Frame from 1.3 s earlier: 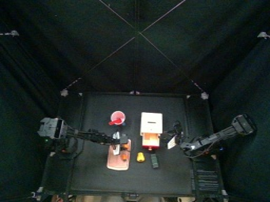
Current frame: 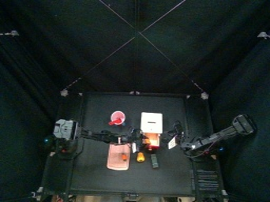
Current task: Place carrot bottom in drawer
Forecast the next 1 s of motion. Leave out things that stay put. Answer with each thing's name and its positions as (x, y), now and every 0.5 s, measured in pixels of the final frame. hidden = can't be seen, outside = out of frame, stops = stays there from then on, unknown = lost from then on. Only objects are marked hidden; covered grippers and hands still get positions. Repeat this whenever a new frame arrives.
orange carrot bottom piece: (146, 141) (147, 140) (153, 137)

